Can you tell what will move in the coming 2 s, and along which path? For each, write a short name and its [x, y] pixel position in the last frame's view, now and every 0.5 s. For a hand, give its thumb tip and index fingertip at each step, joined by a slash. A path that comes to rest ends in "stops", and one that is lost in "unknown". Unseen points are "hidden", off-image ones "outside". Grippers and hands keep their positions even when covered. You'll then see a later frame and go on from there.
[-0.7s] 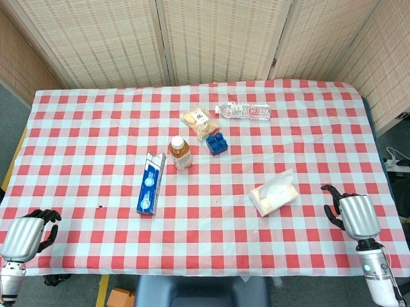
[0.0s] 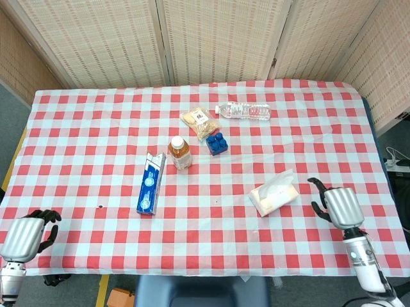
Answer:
white tissue sheet: [277, 184] [274, 185] [275, 185] [300, 191] [333, 198]
right hand: [313, 203]/[308, 180] [284, 191]/[280, 174] [284, 183]/[285, 174] [313, 189]/[315, 182] [349, 199]/[351, 193]

